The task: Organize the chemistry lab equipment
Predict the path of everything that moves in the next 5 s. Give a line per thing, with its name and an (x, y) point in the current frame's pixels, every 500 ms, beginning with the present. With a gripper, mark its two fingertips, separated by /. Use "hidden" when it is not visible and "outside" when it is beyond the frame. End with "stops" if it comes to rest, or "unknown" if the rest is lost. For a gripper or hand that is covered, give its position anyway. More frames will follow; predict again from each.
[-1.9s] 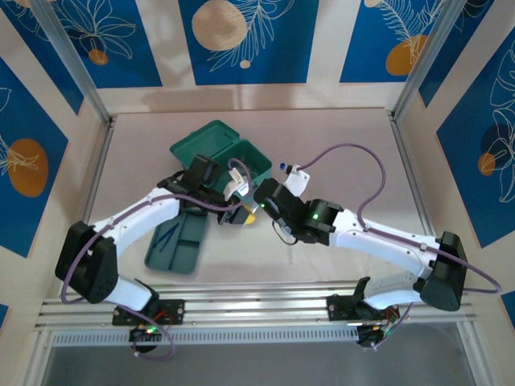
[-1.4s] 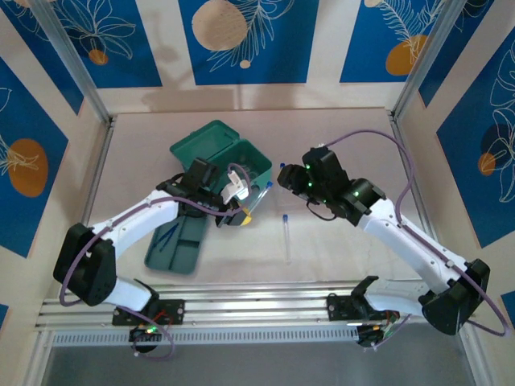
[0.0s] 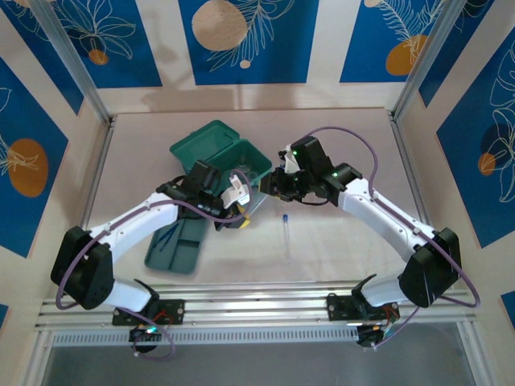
blue-capped test tube: (257, 204) (257, 204) (260, 206) (275, 203) (294, 193) (295, 181) (295, 176) (293, 175) stops
robot's right gripper: (260, 189)/(266, 192) (260, 191)/(264, 193) (261, 192)/(265, 193) (278, 192)/(282, 193) (300, 176)/(304, 177) (300, 164)/(303, 164) (303, 160)/(307, 161) (299, 159)/(302, 160) (296, 160)/(299, 160) (292, 161)/(297, 162) (291, 158)/(297, 159)

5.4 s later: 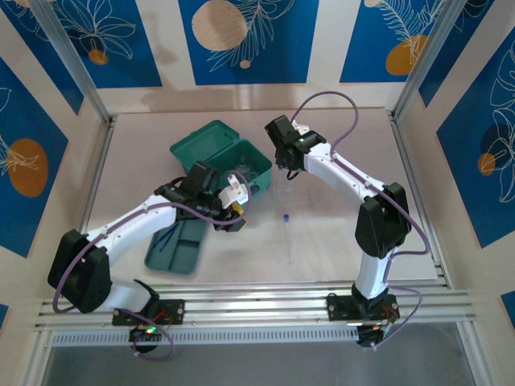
blue-capped test tube: (288, 238) (288, 238) (288, 238) (288, 238) (288, 238) (288, 238) (288, 238) (289, 235) (292, 232) (283, 218) (275, 210)
robot's left gripper: (242, 213)/(246, 223) (242, 214)/(246, 224) (242, 214)/(247, 226) (248, 231)/(252, 243) (247, 227)/(251, 240) (246, 223)/(251, 236) (245, 223)/(251, 236) (246, 222)/(251, 235) (250, 221)/(255, 233) (254, 222)/(258, 233) (256, 221)/(260, 232)
robot's right gripper: (290, 158)/(297, 159) (290, 150)/(303, 152) (286, 204)/(299, 203) (281, 224)/(293, 223) (281, 222)/(292, 222) (283, 225)/(292, 225) (284, 225)/(289, 224) (289, 217)/(293, 218) (298, 213)/(303, 214) (294, 202)/(298, 205) (286, 197)/(290, 200)

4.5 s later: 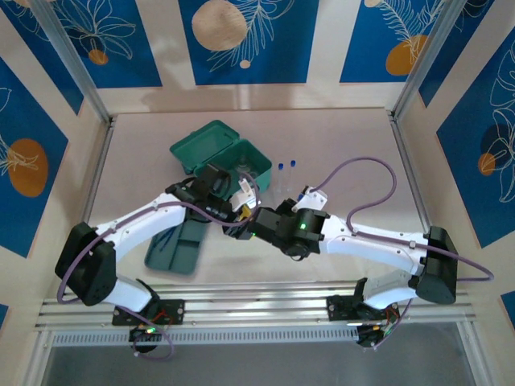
blue-capped test tube: (283, 218) (275, 210) (271, 207) (268, 203) (268, 204) (269, 204) (268, 210) (269, 211) stops
robot's right gripper: (294, 202)/(298, 205) (286, 197)/(290, 200) (283, 194)/(286, 197) (280, 190)/(283, 193) (280, 192)/(284, 195) (303, 180)/(316, 192) (286, 189)/(300, 196) (280, 197)/(292, 203) (278, 198)/(285, 203) (275, 200)/(280, 203) (276, 203)/(281, 206)

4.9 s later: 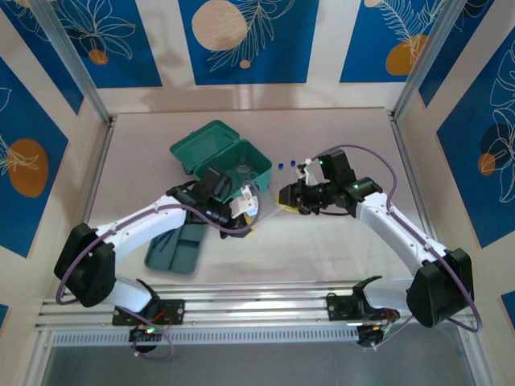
blue-capped test tube: (270, 215) (270, 215) (270, 215) (270, 215) (274, 215) (296, 196) (304, 182) (308, 174) stops
robot's left gripper: (252, 230)/(253, 232) (252, 229)/(253, 232) (252, 229)/(253, 232) (251, 227)/(252, 232) (247, 218)/(251, 228) (244, 212)/(249, 223) stops
robot's right gripper: (276, 202)/(281, 205) (275, 206)/(280, 209) (275, 206)/(278, 207) (277, 206)/(280, 207) (283, 206)/(286, 207) (305, 184)/(309, 184) (309, 171)/(313, 171) (314, 164)/(318, 164) (307, 164)/(311, 164) stops

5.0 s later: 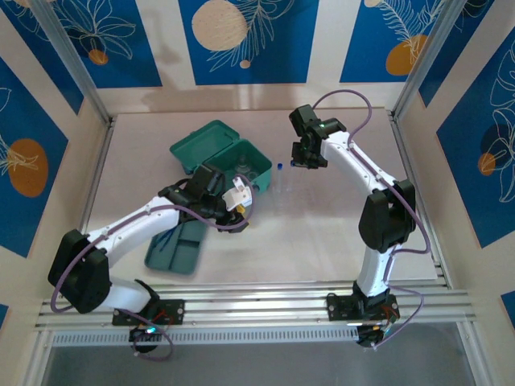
robot's left gripper: (243, 212)/(248, 223) (243, 212)/(248, 223) (243, 212)/(248, 223) (243, 212)/(248, 223) (243, 212)/(248, 223) (242, 212)/(247, 223) (234, 204)/(240, 215) (210, 185)/(221, 196) (177, 186)/(191, 197) (167, 220)/(180, 232) (171, 224)/(181, 232)
robot's right gripper: (304, 163)/(308, 163) (302, 166)/(306, 166) (300, 166)/(305, 167) (300, 166)/(306, 167) (304, 162)/(311, 162) (296, 158)/(304, 158) (274, 173)/(283, 172) (252, 188)/(261, 186) (242, 197)/(252, 195) (254, 203)/(263, 201) (257, 205)/(266, 203)

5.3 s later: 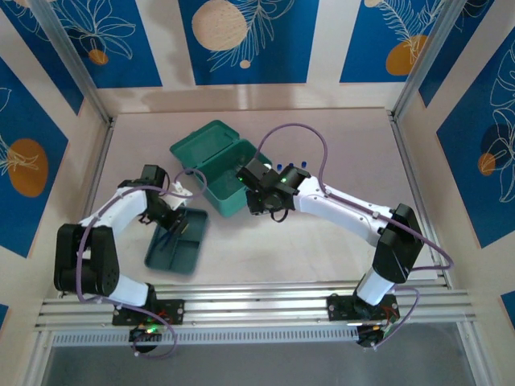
teal compartment tray: (177, 240) (177, 240) (177, 240) (176, 240) (172, 238) (169, 233) (165, 223) (164, 206) (179, 179) (207, 162) (224, 162)
blue tweezers: (166, 237) (166, 237) (166, 237) (166, 237) (163, 235) (161, 228) (158, 216) (156, 197) (169, 171) (197, 154) (214, 154)
robot's left gripper: (174, 222)/(183, 227) (177, 222)/(184, 227) (179, 223)/(185, 228) (179, 226)/(184, 229) (180, 228)/(183, 229) (180, 226)/(180, 226) (177, 212)/(178, 212) (173, 194)/(174, 194) (192, 171)/(192, 171) (218, 154)/(218, 154) (235, 153)/(235, 153)
robot's right gripper: (257, 204)/(266, 202) (257, 205)/(267, 203) (257, 205)/(267, 204) (258, 205)/(267, 203) (259, 205)/(268, 204) (259, 206)/(268, 204) (266, 206)/(275, 205) (282, 209)/(291, 209) (286, 213)/(295, 213) (293, 220)/(302, 221) (290, 223)/(299, 224)

